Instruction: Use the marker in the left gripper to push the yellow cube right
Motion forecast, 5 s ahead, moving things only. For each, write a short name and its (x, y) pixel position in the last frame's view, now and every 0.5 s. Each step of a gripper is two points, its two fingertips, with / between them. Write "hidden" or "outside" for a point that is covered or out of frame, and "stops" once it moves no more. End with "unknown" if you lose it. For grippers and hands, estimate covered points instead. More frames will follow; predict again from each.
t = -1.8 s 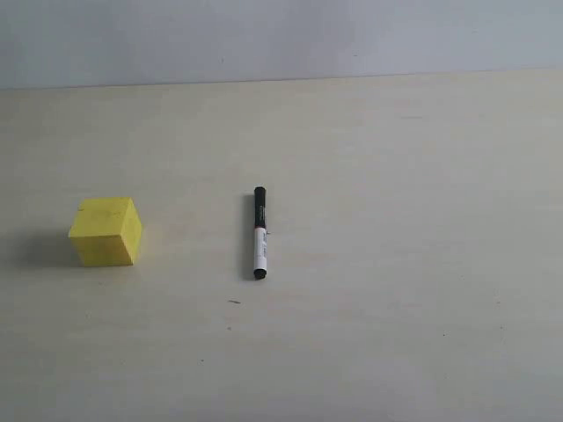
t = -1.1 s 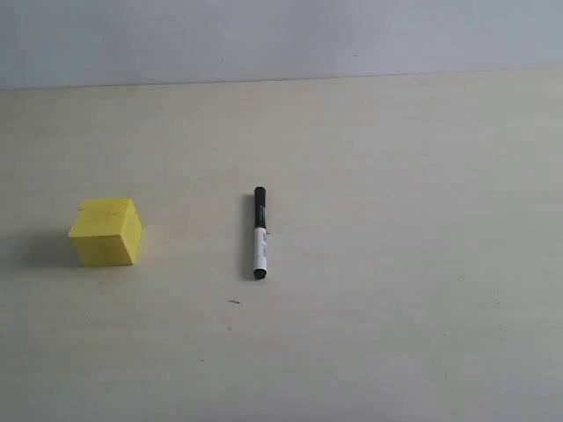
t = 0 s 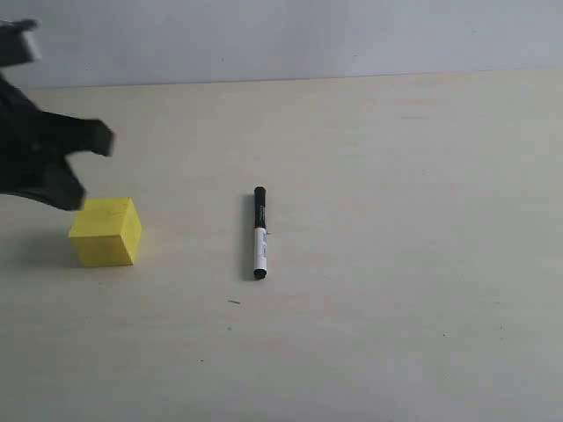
black and white marker: (260, 233) (260, 233) (260, 233) (260, 233) (260, 233) (260, 233) (260, 233) (235, 212) (127, 138) (57, 198) (0, 243)
robot's left gripper: (74, 205)/(74, 205) (254, 216)/(255, 217) (247, 239)/(272, 243) (243, 243)/(280, 248) (243, 242)/(280, 248) (243, 243)/(280, 248) (240, 257)/(276, 263) (250, 253)/(266, 256) (4, 130)/(28, 139) outside outside

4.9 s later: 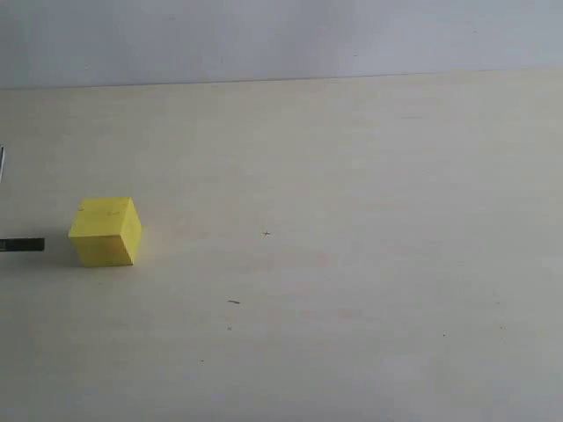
yellow cube: (106, 231) (106, 231) (135, 231) (185, 231) (215, 233) (246, 232) (264, 232) (264, 232) (266, 232) (280, 231) (306, 232)
black and white marker: (0, 245) (0, 236) (35, 227) (95, 218) (97, 231) (148, 227) (170, 228) (155, 235) (163, 233) (189, 227) (197, 226)
robot's left gripper: outside outside (30, 216)/(24, 232) (75, 208)/(69, 224) (73, 218)/(66, 234) (107, 220)/(101, 237) (150, 224)/(145, 240) (142, 223)/(137, 239) (123, 235)/(120, 251) (191, 228)/(189, 244) (207, 220)/(205, 237)

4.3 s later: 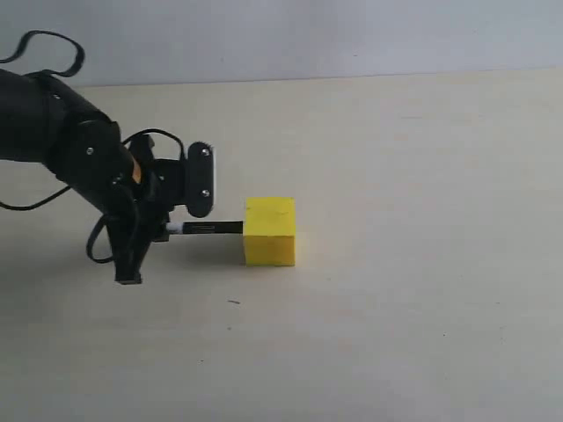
yellow cube: (269, 231) (296, 232) (322, 233) (345, 234) (364, 236) (398, 233) (406, 235) (426, 235) (439, 232) stops
black and white marker: (186, 228) (194, 226) (202, 225) (214, 225) (230, 226) (296, 224) (283, 225) (316, 223) (356, 223) (351, 227) (300, 173)
robot's left gripper: (165, 228)/(163, 244) (164, 227)/(162, 243) (205, 223)/(203, 239) (230, 216)/(229, 233) (208, 225)/(206, 241) (272, 221)/(271, 238) (301, 220)/(300, 237) (265, 227)/(264, 243) (304, 221)/(303, 238) (330, 237)/(329, 254) (295, 229)/(296, 245)

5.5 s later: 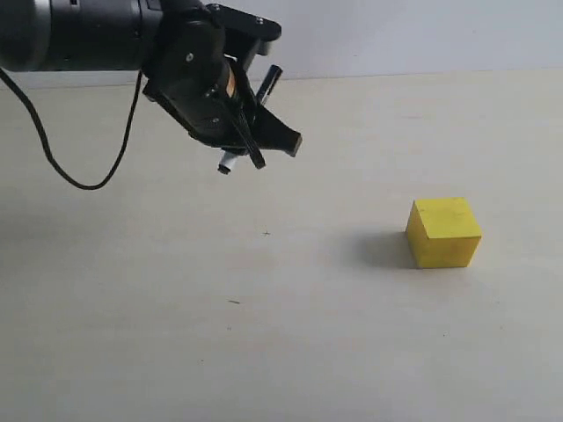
black and white marker: (250, 120) (239, 129) (241, 138) (250, 160) (257, 182) (262, 204) (262, 217) (263, 222) stops
robot's left gripper: (236, 147)/(251, 154) (229, 159)/(246, 160) (234, 168)/(251, 166) (260, 169)/(278, 165) (213, 201)/(231, 199) (254, 236)/(271, 234) (257, 240)/(273, 238) (257, 249)/(273, 247) (245, 250)/(287, 246) (258, 186)/(273, 188) (272, 142)/(273, 142)

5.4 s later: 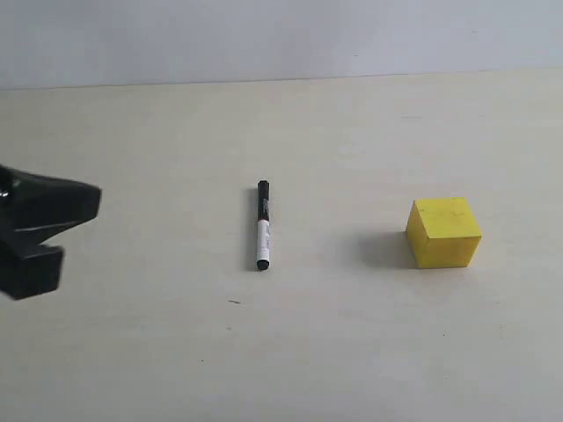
robot's left gripper: (90, 206)/(90, 206) (33, 213)/(33, 213) outside outside outside outside outside outside stops

